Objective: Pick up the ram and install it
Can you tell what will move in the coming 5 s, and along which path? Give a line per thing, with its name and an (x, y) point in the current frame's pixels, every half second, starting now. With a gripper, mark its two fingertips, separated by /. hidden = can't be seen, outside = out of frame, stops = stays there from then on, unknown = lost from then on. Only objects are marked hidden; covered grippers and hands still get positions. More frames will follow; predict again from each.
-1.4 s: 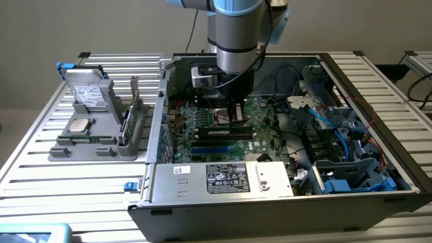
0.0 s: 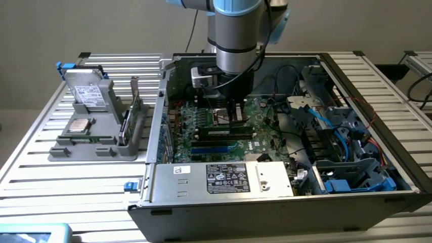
gripper: (233, 130)/(234, 131) (233, 130)/(233, 131) (233, 130)/(233, 132) (233, 130)/(233, 132) (233, 131)/(233, 132) (233, 131)/(233, 132) (233, 131)/(233, 132) (233, 128)/(234, 133) (233, 124)/(235, 131) (236, 121)/(238, 128) (237, 121)/(239, 128)

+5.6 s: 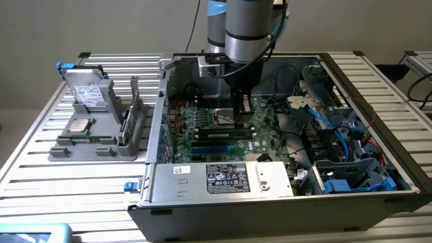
gripper: (237, 121)/(239, 128) (237, 122)/(239, 127) (238, 124)/(238, 124) (240, 124)/(240, 125) (240, 125)/(240, 125) (240, 126)/(240, 127) stops

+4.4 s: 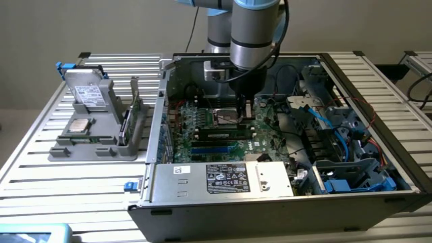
gripper: (241, 129)/(241, 129) (241, 129)/(241, 129) (241, 129)/(241, 129) (240, 129)/(240, 129) (240, 129)/(240, 129) (240, 130)/(240, 130) (240, 130)/(240, 130) (240, 130)/(240, 130) (240, 130)/(240, 131) (238, 127)/(238, 127) (232, 127)/(232, 127)

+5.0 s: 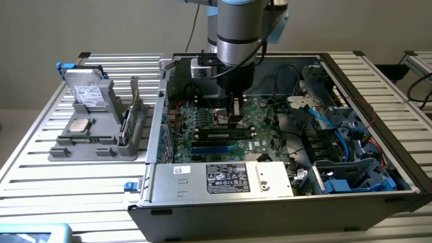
gripper: (232, 127)/(232, 127) (225, 128)/(225, 128) (223, 129)/(223, 129) stops

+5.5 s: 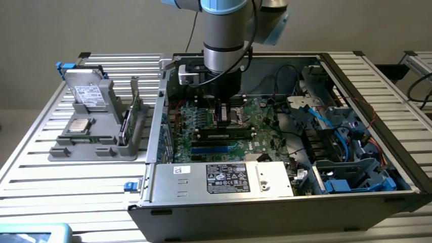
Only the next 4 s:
gripper: (222, 131)/(222, 132) (223, 128)/(223, 128) (227, 126)/(227, 126) stops

